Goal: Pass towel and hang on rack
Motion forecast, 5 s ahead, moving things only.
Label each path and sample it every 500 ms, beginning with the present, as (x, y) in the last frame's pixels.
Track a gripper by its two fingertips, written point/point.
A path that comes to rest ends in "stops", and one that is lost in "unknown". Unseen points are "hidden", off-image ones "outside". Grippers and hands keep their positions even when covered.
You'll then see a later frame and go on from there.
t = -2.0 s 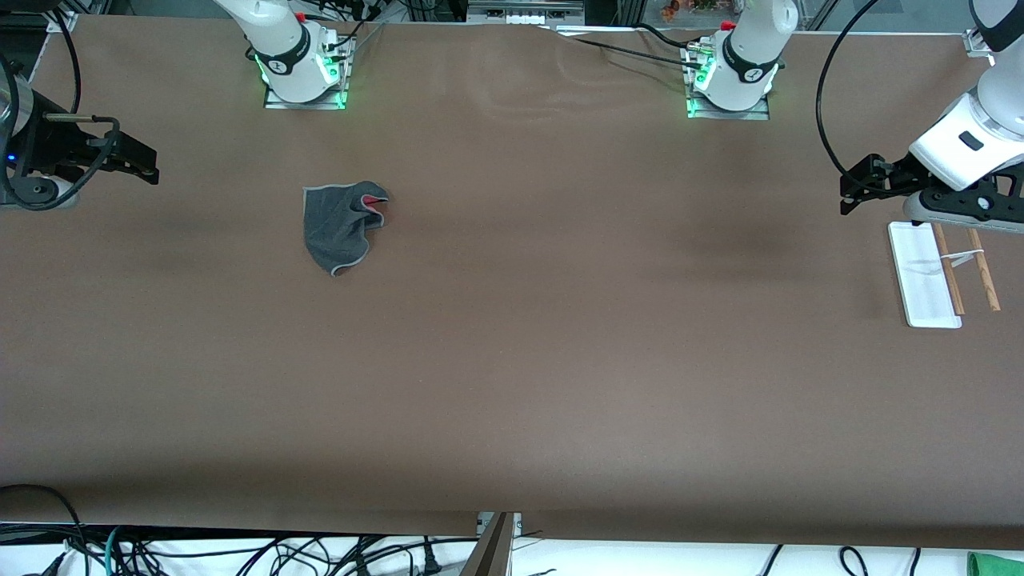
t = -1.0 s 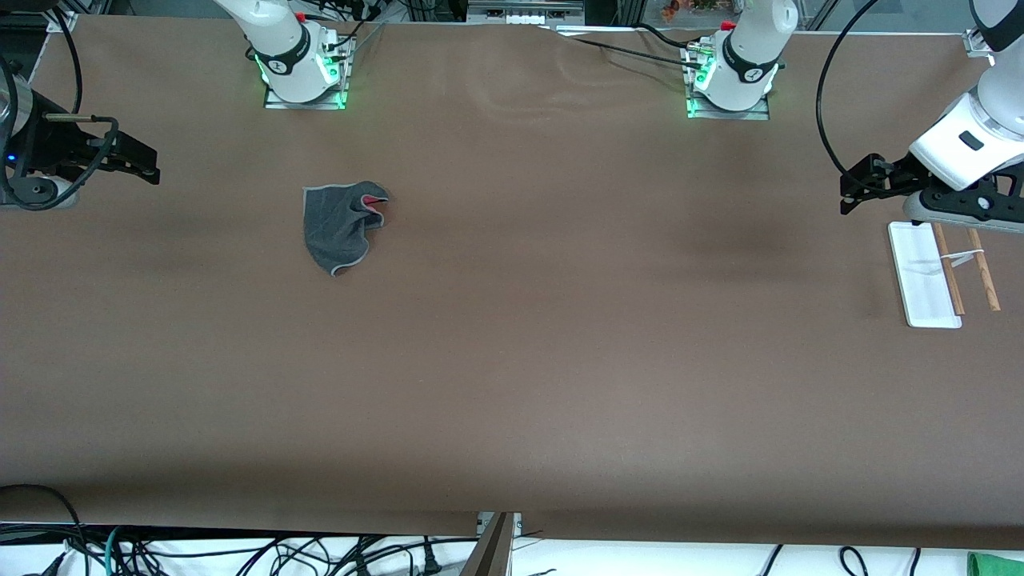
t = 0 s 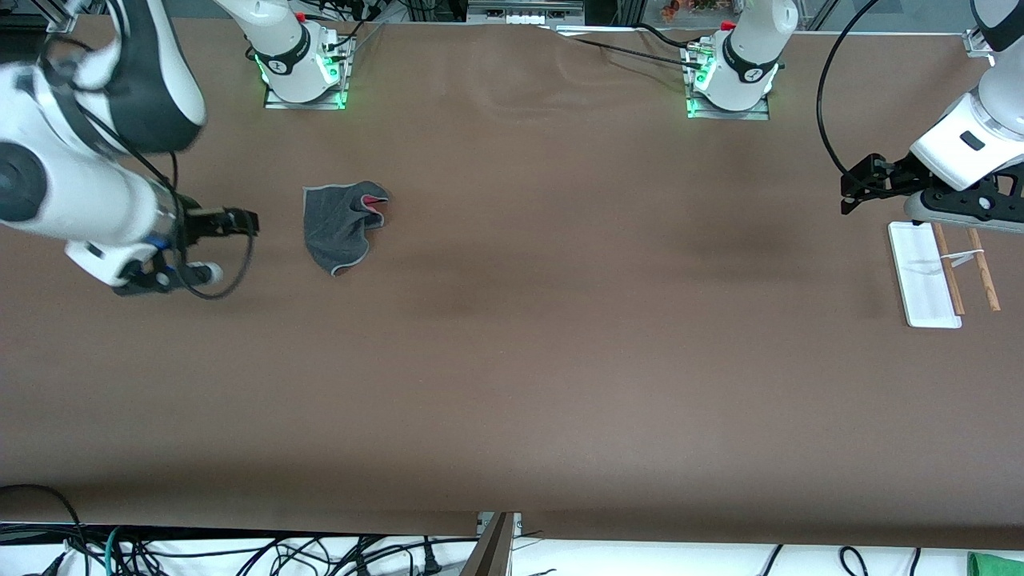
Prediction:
grey and pink towel: (341, 224) (341, 224) (341, 224) (341, 224) (341, 224) (341, 224) (342, 223) (342, 221) (346, 220) (342, 265) (380, 252)
robot's left gripper: (847, 205)/(914, 213) (848, 205)/(916, 213) (849, 205)/(917, 213) (850, 205)/(917, 213) (850, 206)/(918, 213) (850, 206)/(918, 213) (850, 206)/(918, 213) (850, 206)/(918, 213) (850, 206)/(918, 213) (848, 204)/(915, 212) (817, 201)/(876, 214)
robot's right gripper: (194, 237)/(250, 229) (262, 284)/(308, 277) (295, 293)/(337, 286) (303, 287)/(344, 278) (309, 280)/(349, 270) (312, 278)/(345, 270) (316, 274)/(340, 268) (325, 267)/(326, 267) (316, 264)/(318, 264) (317, 254)/(318, 254) (356, 229)/(357, 228)

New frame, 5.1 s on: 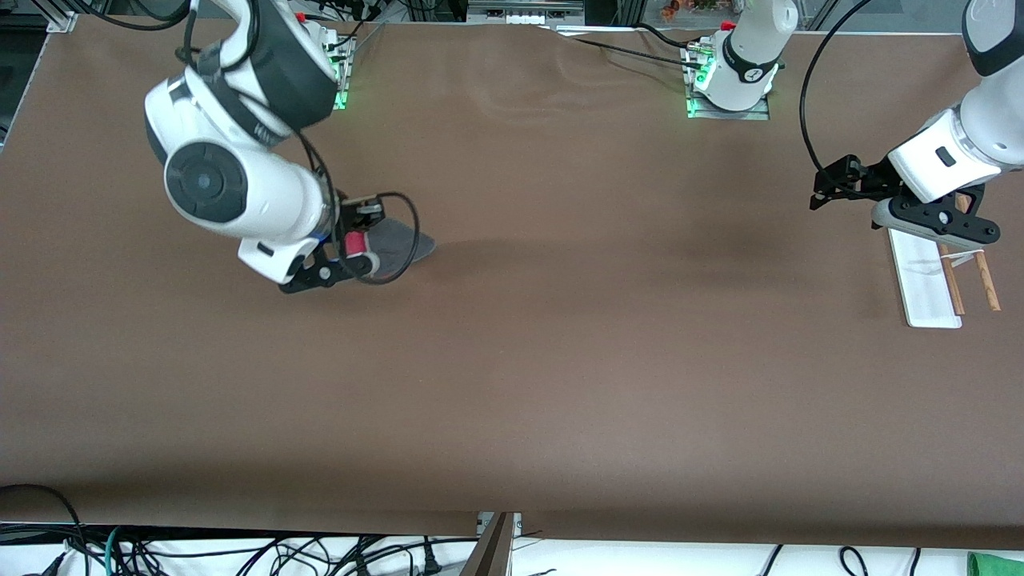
grey and pink towel: (386, 248) (443, 230) (522, 184) (539, 177) (557, 165) (554, 173) (551, 180) (545, 186) (539, 191) stops
robot's left gripper: (815, 200)/(874, 216) (789, 204)/(831, 236) (728, 204)/(742, 257) (643, 193)/(635, 250) (583, 192)/(568, 245) (574, 190)/(556, 238) (577, 200)/(570, 214) (592, 189)/(572, 230) (578, 210)/(560, 250) (570, 214)/(551, 254) (571, 202)/(550, 240)
robot's right gripper: (362, 226)/(363, 225) (436, 183)/(437, 183) (522, 152)/(524, 151) (561, 127)/(562, 126) (573, 121)/(575, 120) (584, 116)/(585, 116) (576, 130)/(577, 129) (556, 150)/(557, 149) stops

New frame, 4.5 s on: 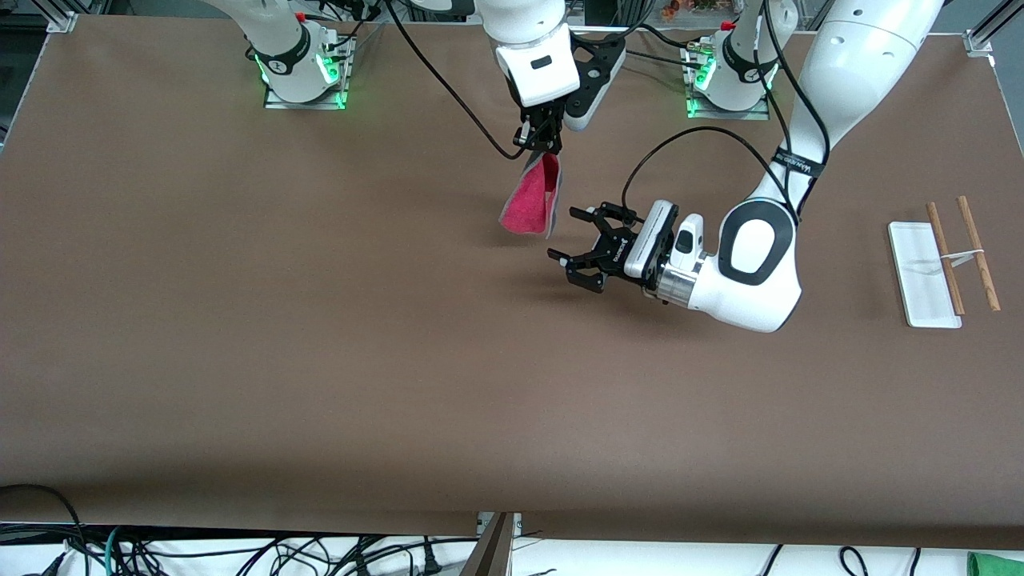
grey and pink towel: (533, 197) (534, 197) (535, 198) (543, 201) (553, 226) (561, 258) (589, 255) (684, 275) (827, 251) (896, 245) (930, 248)
robot's left gripper: (569, 213)/(550, 253) (571, 201)/(550, 239) (558, 211)/(552, 222) (563, 219)/(563, 219) (584, 223)/(584, 223) (584, 222)/(584, 222) (606, 224)/(606, 225) (707, 224)/(707, 225) (883, 203)/(883, 204) outside outside
robot's right gripper: (553, 151)/(554, 149) (554, 149)/(555, 148) (558, 153)/(559, 152) (562, 155)/(562, 154) (561, 158)/(562, 157) (551, 170)/(566, 151) (512, 187)/(549, 145) (362, 226)/(416, 192) (172, 241)/(240, 231) (69, 207)/(143, 211) (42, 189)/(115, 193)

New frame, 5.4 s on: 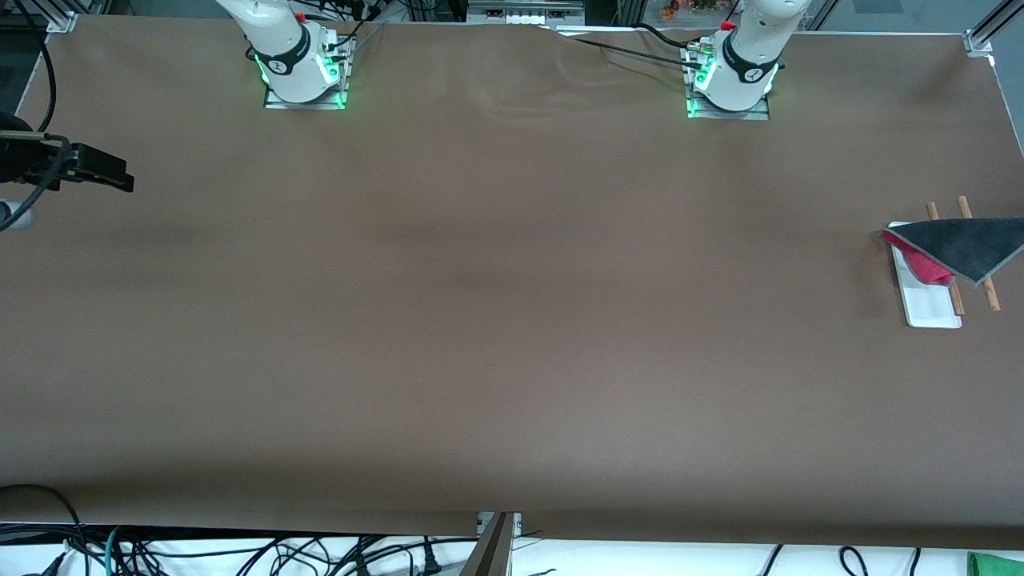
robot's left gripper: outside outside outside outside outside outside outside (989, 248)/(1020, 291) (861, 230)/(913, 264) (819, 199)/(881, 215) (845, 188)/(911, 196)
robot's right gripper: (62, 184)/(129, 185) (69, 182)/(135, 181) (69, 184)/(135, 182) (65, 186)/(132, 185) (65, 187)/(131, 186) (66, 188)/(132, 187) (65, 187)/(131, 186) (68, 171)/(134, 171) (79, 161)/(144, 161) stops

